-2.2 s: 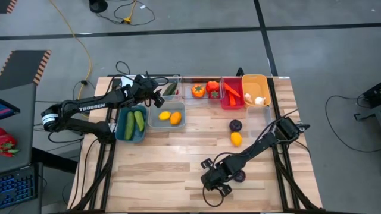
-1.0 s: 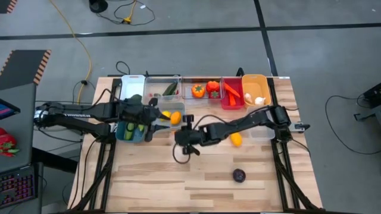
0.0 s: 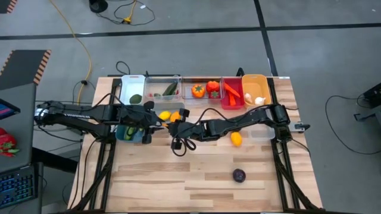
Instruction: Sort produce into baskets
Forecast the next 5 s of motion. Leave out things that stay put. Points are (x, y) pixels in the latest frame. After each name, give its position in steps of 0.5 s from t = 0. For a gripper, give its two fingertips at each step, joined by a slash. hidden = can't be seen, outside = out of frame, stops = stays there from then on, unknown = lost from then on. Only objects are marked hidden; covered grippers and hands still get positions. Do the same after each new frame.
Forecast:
small orange chili pepper: (166, 125) (166, 125) (165, 122) (163, 103) hidden hidden hidden hidden hidden hidden hidden
robot's left gripper: (165, 122)/(164, 128) (164, 124)/(164, 125) (164, 123)/(164, 124) (161, 103)/(161, 103) (160, 87)/(160, 88) (158, 85)/(162, 91) stops
robot's right gripper: (167, 126)/(167, 124) (167, 126)/(167, 124) (166, 128)/(168, 122) (185, 124)/(187, 116) (210, 126)/(213, 119) (221, 146)/(223, 138) (228, 151)/(231, 142) (239, 163)/(242, 154) (246, 173)/(248, 163) (247, 177)/(249, 162) (243, 182)/(247, 166)

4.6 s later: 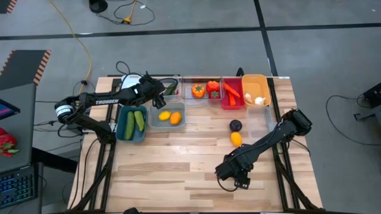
robot's left gripper: (158, 85)/(162, 92) (158, 85)/(162, 92) (158, 85)/(163, 93) (158, 85)/(163, 93) (158, 85)/(163, 93) (158, 85)/(163, 93) (158, 85)/(163, 93) (158, 85)/(163, 93) (159, 85)/(163, 93) (172, 87)/(175, 96) (184, 112)/(185, 123)
robot's right gripper: (247, 178)/(249, 161) (240, 186)/(244, 170) (238, 186)/(242, 171) (238, 182)/(243, 168) (240, 180)/(245, 167) (243, 177)/(246, 166) (246, 145)/(252, 136) (256, 132)/(263, 123) (255, 132)/(265, 120) (249, 134)/(259, 123) (233, 141)/(242, 130)

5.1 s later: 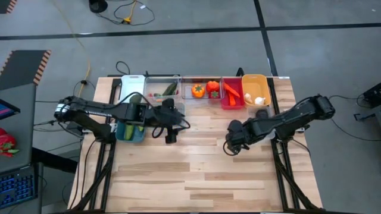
yellow-orange mango: hidden hidden hidden hidden (197, 144) (193, 143) (190, 144) stops
robot's left gripper: (185, 116)/(186, 126) (185, 119)/(186, 130) (185, 120)/(186, 130) (188, 124)/(187, 135) (190, 132)/(188, 143) (190, 136)/(188, 148) (189, 139)/(186, 151) stops
robot's right gripper: (233, 142)/(242, 131) (233, 144)/(242, 133) (234, 143)/(239, 136) (222, 148)/(226, 139) (203, 152)/(204, 141) (194, 151)/(194, 140) (191, 153)/(191, 142) stops

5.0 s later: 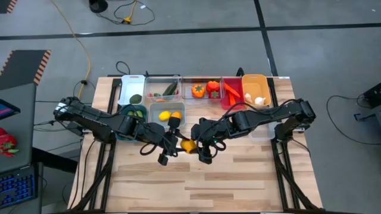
yellow-orange mango: (188, 145) (188, 145) (188, 144) (188, 144) (188, 141) (184, 126) (178, 122) (172, 118) (167, 115) stops
yellow lemon: (165, 115) (165, 115) (165, 115) (165, 115) (165, 115) hidden hidden hidden (157, 119) stops
robot's left gripper: (189, 140)/(187, 148) (189, 140)/(187, 148) (189, 140)/(187, 148) (189, 140)/(187, 148) (189, 140)/(187, 147) (181, 117)/(181, 124) (170, 102)/(171, 109) (168, 100)/(170, 110) (156, 109)/(156, 112) (153, 120)/(153, 120) (147, 121)/(147, 121)
robot's right gripper: (189, 151)/(190, 140) (190, 150)/(190, 139) (190, 150)/(190, 139) (190, 150)/(191, 139) (193, 151)/(194, 136) (216, 132)/(219, 118) (218, 123)/(223, 110) (221, 123)/(225, 110) stops

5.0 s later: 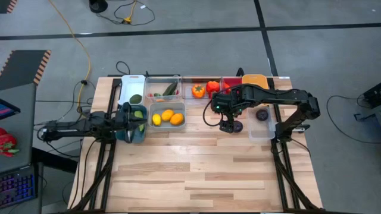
robot's right gripper: (223, 124)/(226, 110) (225, 124)/(229, 110) (229, 127)/(232, 113) (229, 128)/(233, 114) (231, 125)/(238, 113) (233, 129)/(239, 117) (232, 130)/(239, 118) stops

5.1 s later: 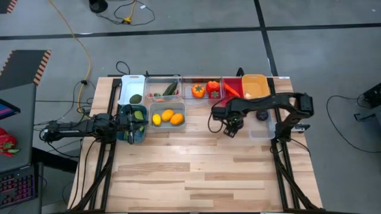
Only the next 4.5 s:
dark purple plum: (237, 123) (249, 123) (260, 124) (261, 125) stops
robot's right gripper: (235, 129)/(240, 119) (245, 125)/(253, 116) (256, 128)/(265, 119) (256, 130)/(266, 120) (250, 126)/(260, 116) (230, 113)/(234, 104) (225, 112)/(226, 110) (223, 115)/(223, 115) (230, 117)/(230, 117) (236, 119)/(236, 119)

